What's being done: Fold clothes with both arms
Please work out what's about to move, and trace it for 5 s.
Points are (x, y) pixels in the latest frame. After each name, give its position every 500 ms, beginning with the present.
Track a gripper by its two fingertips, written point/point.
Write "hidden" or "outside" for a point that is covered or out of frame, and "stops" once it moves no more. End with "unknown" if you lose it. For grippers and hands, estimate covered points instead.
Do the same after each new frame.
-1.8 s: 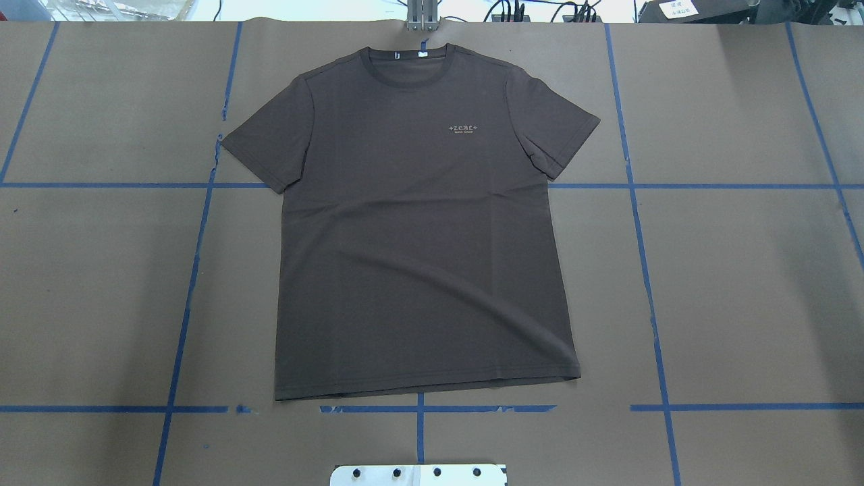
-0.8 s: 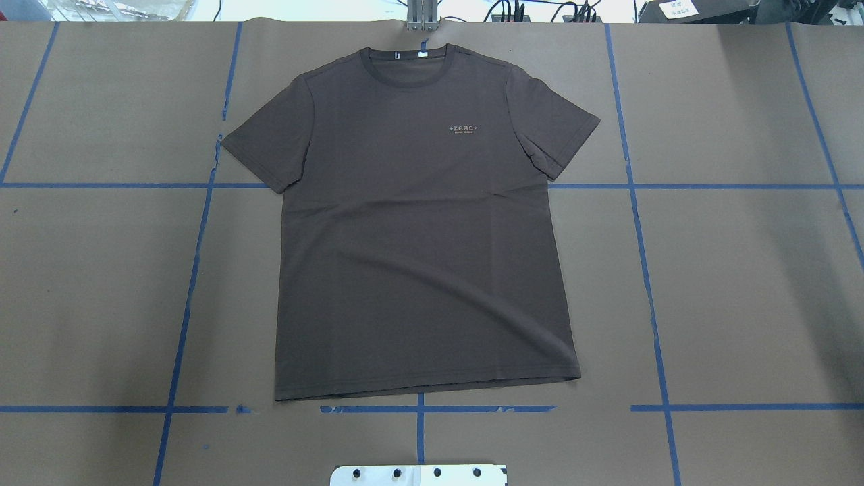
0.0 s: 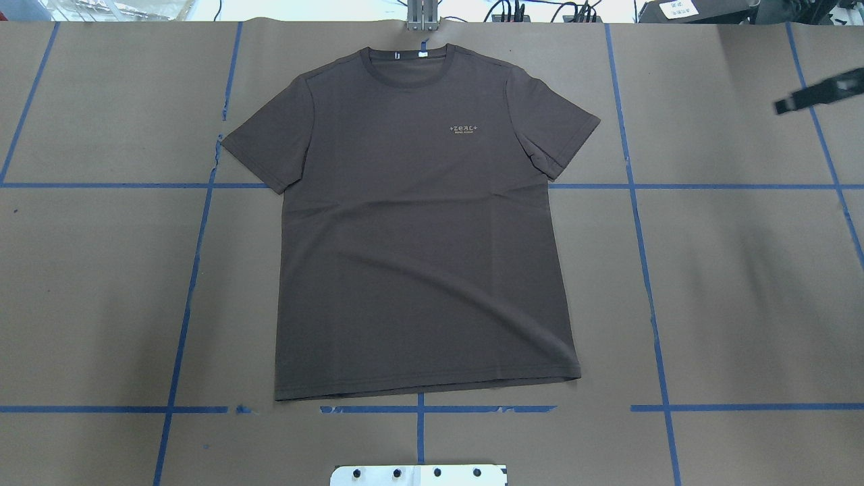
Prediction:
robot's right gripper: (778, 108)/(819, 95) (613, 85)/(654, 82) (587, 106)/(620, 104) (583, 117)/(611, 115) (578, 122)/(604, 121) (579, 122)/(602, 122) (585, 118)/(586, 118) (539, 96)/(540, 96) (475, 112)/(477, 112) (451, 110)/(488, 111) (510, 82)/(558, 80)

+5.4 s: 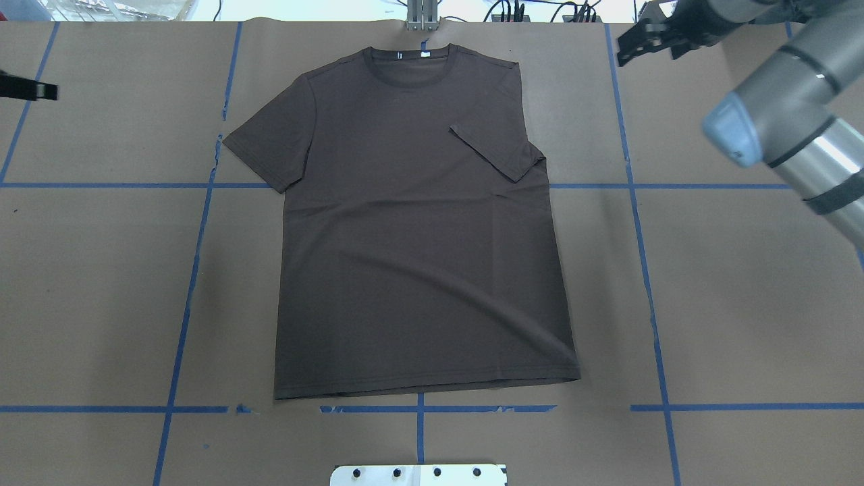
robot's left gripper: (10, 81)/(55, 93) (139, 96)/(169, 95) (202, 114)/(222, 111) (217, 126)/(236, 123) (223, 135)/(242, 132) (224, 141)/(243, 138) (224, 142)/(241, 140) (241, 135)/(242, 135) (283, 117)/(284, 117) (334, 124)/(334, 124) (326, 132)/(358, 124)
robot's right gripper: (621, 61)/(671, 54) (696, 66)/(743, 54) (700, 67)/(748, 56) (701, 68)/(748, 56) (703, 70)/(750, 59) (704, 73)/(752, 61) (705, 73)/(753, 62) (705, 73)/(753, 62) (705, 73)/(753, 63) (705, 74)/(753, 63) (695, 74)/(744, 66)

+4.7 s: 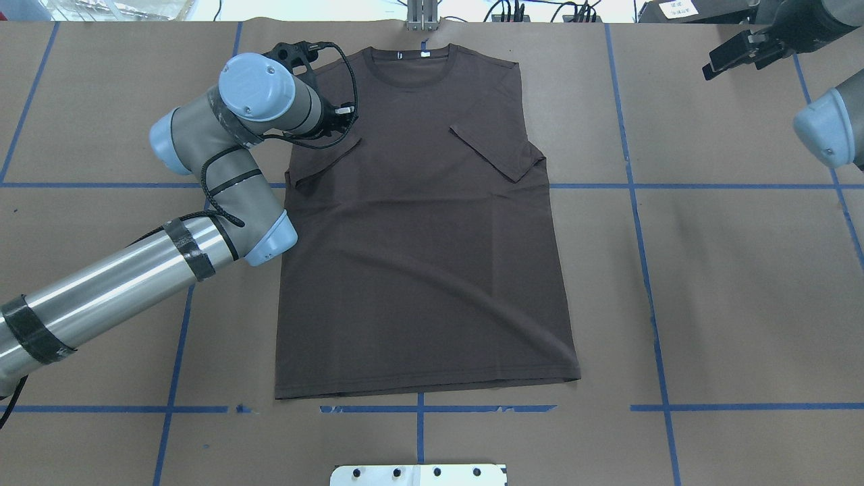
robot's left gripper: (334, 130)/(341, 128) (316, 136)/(361, 127) (301, 205)/(349, 198) (286, 312)/(333, 303) (276, 371)/(307, 364) (271, 380)/(300, 374) (272, 387)/(299, 382) (274, 390)/(298, 385) (286, 388)/(287, 388) (289, 386)/(290, 386) (291, 381)/(292, 380)
robot's right gripper: (705, 74)/(753, 63) (671, 82)/(721, 77) (578, 169)/(631, 175) (570, 282)/(623, 289) (592, 316)/(643, 321) (578, 315)/(631, 319) (577, 314)/(629, 319) (577, 314)/(629, 319) (576, 314)/(629, 319) (572, 321)/(621, 329) (542, 321)/(578, 327)

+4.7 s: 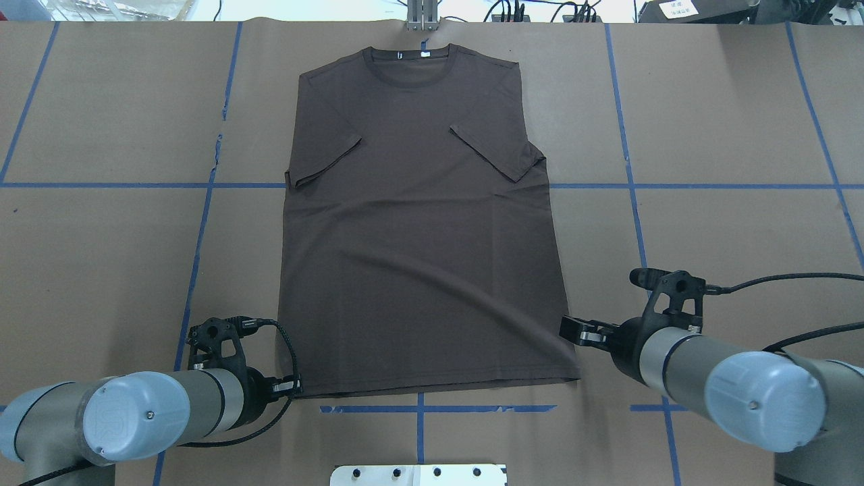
dark brown t-shirt: (420, 229) (420, 229) (420, 229) (420, 229) (420, 230) (420, 231) (419, 247) (415, 298) (411, 270) (410, 228) (409, 219)
robot's left gripper: (290, 385)/(291, 385) (291, 379)/(292, 379) (290, 377)/(291, 377) (290, 375)/(291, 375) (290, 375)/(291, 375) (290, 375)/(291, 374) (285, 384)/(286, 383) (231, 424)/(232, 423) (247, 299)/(248, 299) (238, 186)/(239, 186) (265, 152)/(266, 152)
robot's right gripper: (564, 322)/(609, 329) (536, 323)/(571, 329) (549, 338)/(581, 342) (555, 356)/(585, 358) (557, 362)/(584, 365) (568, 364)/(569, 364) (580, 373)/(581, 373) (597, 390)/(599, 390) (572, 303)/(574, 303) (553, 186)/(555, 186) (543, 147)/(544, 147)

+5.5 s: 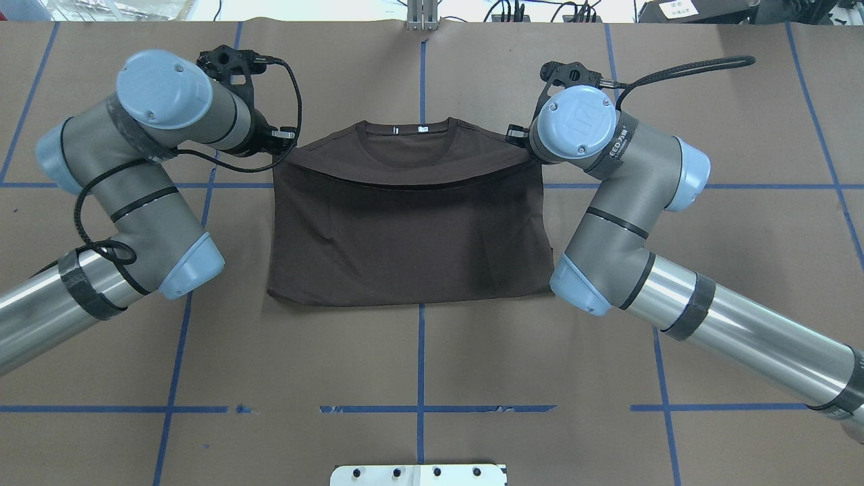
dark brown t-shirt: (409, 217) (410, 216) (410, 216) (410, 216) (410, 216) (410, 216) (410, 216) (410, 216) (410, 216) (405, 215) (378, 202)
robot's left gripper: (277, 148)/(278, 148) (279, 145)/(280, 145) (277, 147)/(278, 146) (268, 144)/(286, 145) (225, 179)/(276, 183) (231, 254)/(275, 253) (253, 271)/(282, 269) (268, 279)/(294, 278) (271, 283)/(290, 281) (273, 280)/(274, 280) (222, 190)/(223, 190)
robot's right gripper: (537, 147)/(538, 147) (542, 141)/(543, 141) (544, 143)/(545, 143) (523, 139)/(550, 144) (507, 136)/(557, 142) stops

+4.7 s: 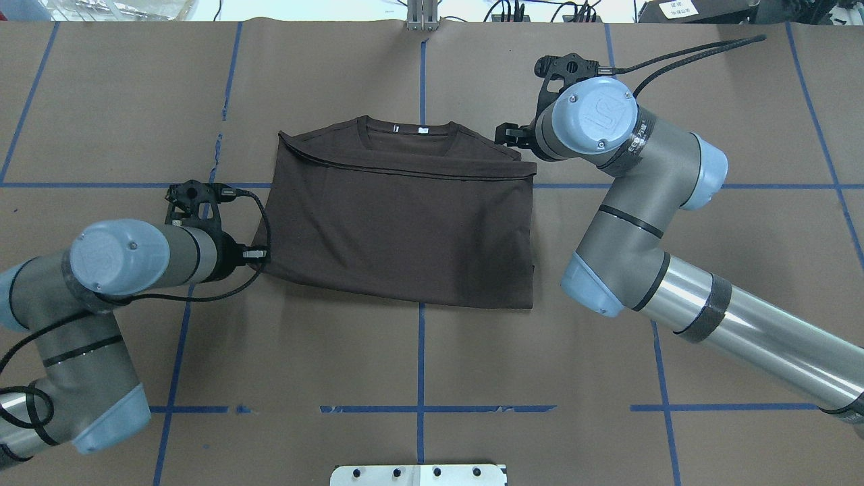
dark brown t-shirt: (400, 213) (364, 195) (348, 175) (342, 165) stops
robot's left gripper: (257, 256)/(258, 256) (215, 148)/(216, 148) (234, 77)/(235, 77) (222, 68)/(251, 72) (215, 83)/(260, 91) stops
robot's right gripper: (511, 141)/(561, 146) (510, 141)/(560, 146) (509, 141)/(559, 146) (495, 143)/(542, 152) (439, 148)/(469, 159) (432, 169)/(456, 177) (441, 178)/(464, 185) (441, 180)/(463, 186) (439, 182)/(461, 188) (440, 185)/(458, 190) (449, 188)/(449, 188)

